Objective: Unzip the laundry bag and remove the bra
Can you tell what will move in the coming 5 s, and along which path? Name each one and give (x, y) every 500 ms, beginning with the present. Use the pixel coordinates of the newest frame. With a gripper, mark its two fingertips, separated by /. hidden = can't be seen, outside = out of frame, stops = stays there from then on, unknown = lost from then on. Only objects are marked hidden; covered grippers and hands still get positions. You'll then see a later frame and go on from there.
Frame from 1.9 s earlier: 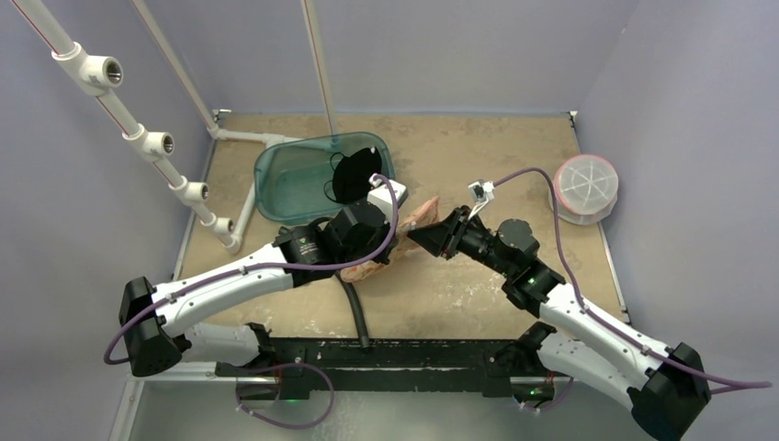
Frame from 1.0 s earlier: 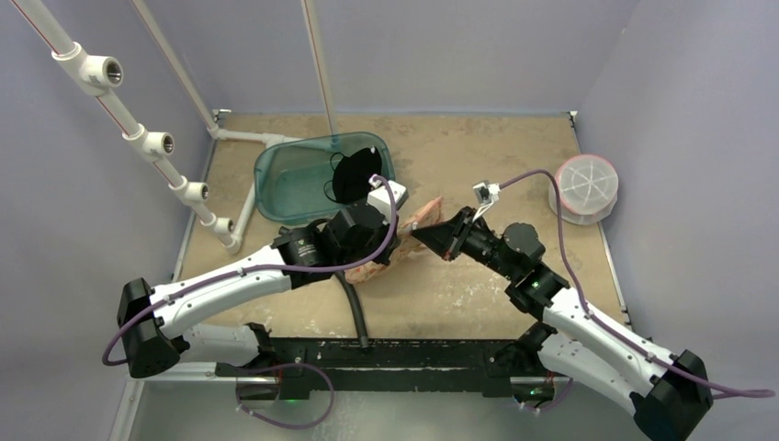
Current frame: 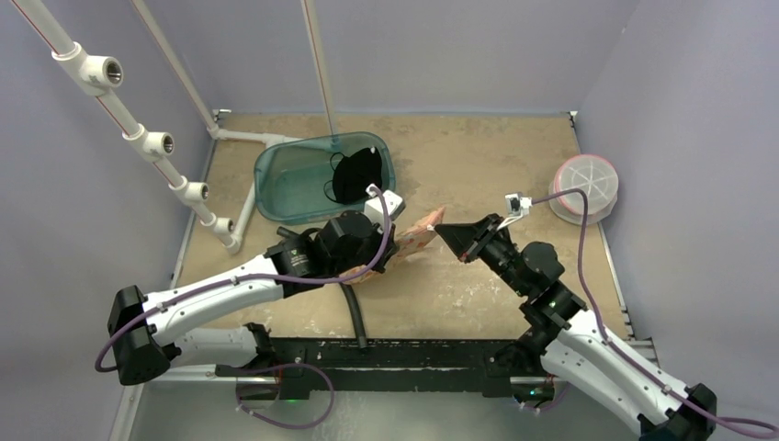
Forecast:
robot's left gripper: (396, 246)/(397, 247) (383, 246)/(402, 260) (413, 260)/(437, 290) (422, 253)/(437, 267) (423, 257)/(425, 258) (419, 248)/(420, 250) (416, 238)/(417, 241) (405, 244)/(406, 246) (392, 239)/(392, 242) stops
robot's right gripper: (438, 224)/(438, 224) (449, 233)/(449, 233) (449, 237)/(449, 237) (449, 239)/(449, 239) (450, 241)/(450, 241) (450, 237)/(463, 235) (446, 237)/(458, 230) (434, 244)/(443, 235) (427, 247)/(429, 242) (421, 245)/(422, 240) (419, 243)/(418, 239)

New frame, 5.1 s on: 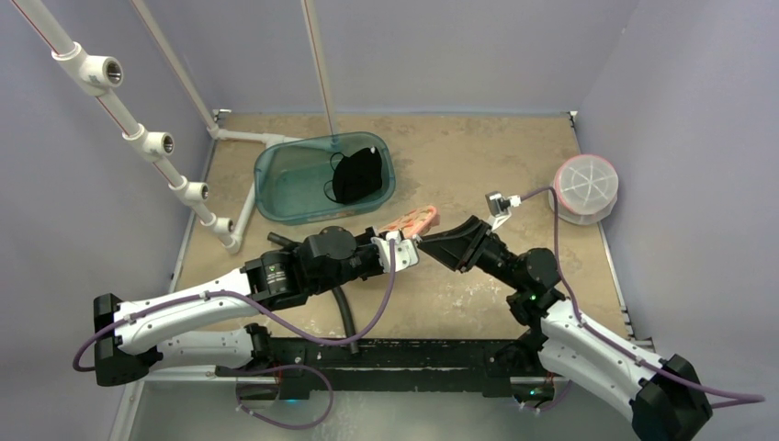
pink patterned laundry bag: (387, 239) (388, 239) (388, 239) (392, 239) (400, 239) (405, 241) (406, 245) stops
robot's left gripper: (396, 241)/(397, 243) (397, 242)/(397, 244) (397, 241)/(398, 244) (398, 240)/(399, 242) (402, 241)/(402, 244) (401, 239)/(412, 258) (385, 228)/(411, 259) (399, 234)/(428, 266) (427, 234)/(458, 263) (435, 246)/(436, 248) (417, 262)/(418, 264)
robot's right gripper: (419, 242)/(418, 238) (419, 241)/(418, 239) (419, 240)/(419, 240) (430, 222)/(430, 222) (450, 216)/(450, 216) (453, 221)/(453, 221) (446, 230)/(446, 230) (450, 233)/(450, 233) (447, 238)/(447, 238) (445, 239)/(445, 239) (442, 234)/(442, 234)

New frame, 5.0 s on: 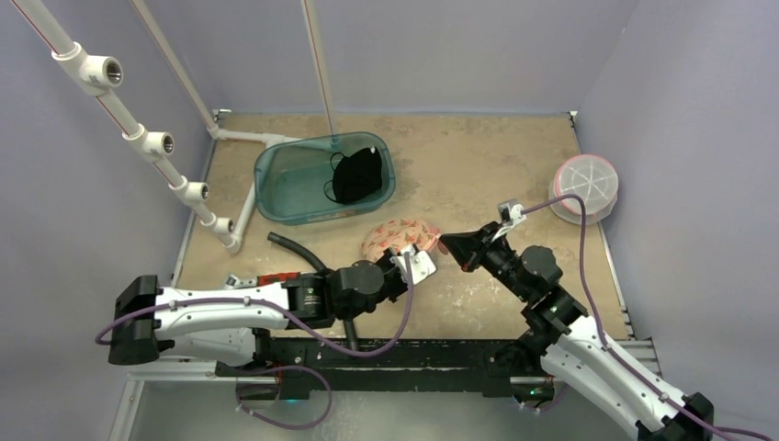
pink patterned laundry bag: (402, 246) (402, 249) (429, 243) (435, 242) (436, 241) (434, 240) (426, 246) (419, 252) (419, 256) (413, 264) (408, 262)
robot's left gripper: (418, 261)/(419, 263) (406, 268)/(407, 270) (375, 253)/(401, 279) (405, 245)/(436, 272) (423, 253)/(446, 273) (427, 261)/(428, 262) (407, 266)/(408, 268) (393, 268)/(394, 270) (378, 263)/(394, 278) (409, 249)/(432, 273) (436, 255)/(455, 281)
robot's right gripper: (442, 235)/(442, 235) (443, 236)/(443, 236) (448, 240)/(448, 240) (444, 245)/(444, 245) (443, 246)/(443, 246) (442, 248)/(442, 248) (447, 246)/(447, 246) (459, 242)/(459, 242) (465, 242)/(465, 242) (461, 246)/(461, 246) (458, 247)/(458, 247)

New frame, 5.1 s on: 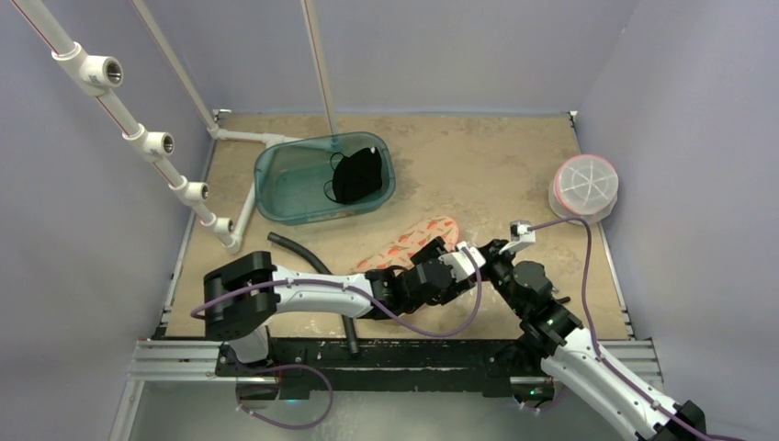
pink patterned laundry bag: (407, 262) (401, 264) (395, 266) (386, 270) (385, 267) (385, 271) (386, 270) stops
robot's left gripper: (439, 252)/(457, 277) (447, 252)/(450, 255) (433, 258)/(434, 259) (414, 261)/(415, 262) (402, 261)/(411, 273) (411, 238)/(439, 265) (433, 254)/(455, 283) (434, 267)/(435, 269) (417, 269)/(418, 271) (416, 277)/(417, 278) (403, 262)/(418, 292)

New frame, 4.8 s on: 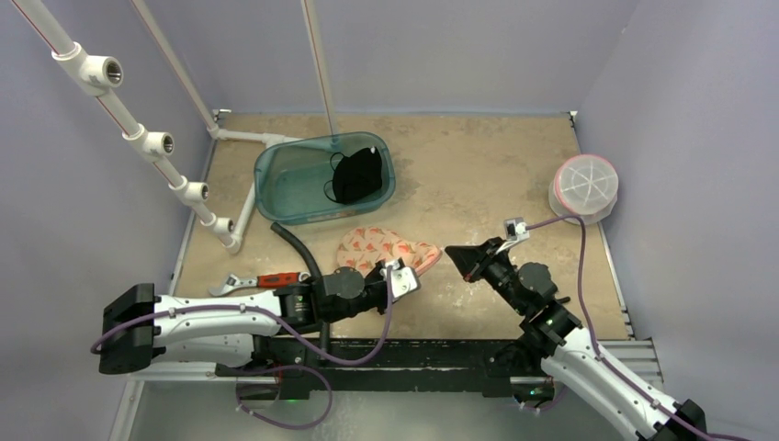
pink patterned laundry bag: (386, 259) (392, 273) (392, 272) (393, 264) (401, 242) (396, 244) (391, 251) stops
robot's left gripper: (413, 277)/(415, 283) (407, 249)/(429, 284) (439, 251)/(462, 285) (435, 258)/(449, 276) (421, 274)/(422, 275) (411, 277)/(412, 279) (408, 287)/(409, 289) (403, 292)/(405, 294) (390, 278)/(414, 305) (380, 276)/(412, 295) (380, 281)/(412, 301)
robot's right gripper: (447, 247)/(447, 247) (448, 248)/(448, 248) (449, 249)/(449, 249) (449, 248)/(449, 248) (442, 254)/(442, 254) (436, 256)/(436, 256) (433, 262)/(433, 262) (436, 259)/(444, 257) (438, 264)/(449, 262) (436, 265)/(456, 262) (431, 269)/(451, 265)

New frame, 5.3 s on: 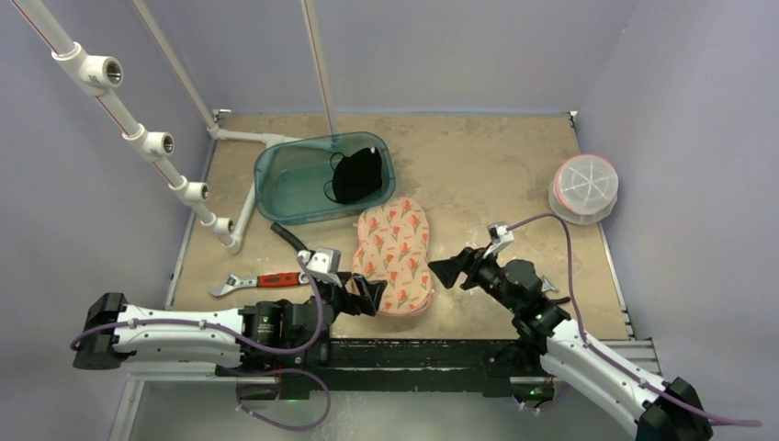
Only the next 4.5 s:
pink patterned laundry bag: (393, 257) (393, 257) (395, 257) (397, 257) (399, 257) (410, 257) (421, 257) (431, 257) stops
robot's left gripper: (353, 272)/(385, 281) (341, 271)/(365, 268) (363, 272)/(374, 271) (381, 246)/(382, 247) (424, 249)/(425, 249) (457, 245)/(470, 256) (467, 252)/(492, 280) (411, 254)/(442, 277) (357, 274)/(386, 277) (350, 278)/(378, 279)
robot's right gripper: (430, 262)/(449, 257) (431, 266)/(449, 261) (433, 267)/(451, 262) (439, 254)/(458, 248) (466, 230)/(489, 234) (489, 227)/(511, 235) (494, 229)/(516, 237) (470, 232)/(492, 227) (436, 255)/(453, 255) (438, 266)/(455, 266)

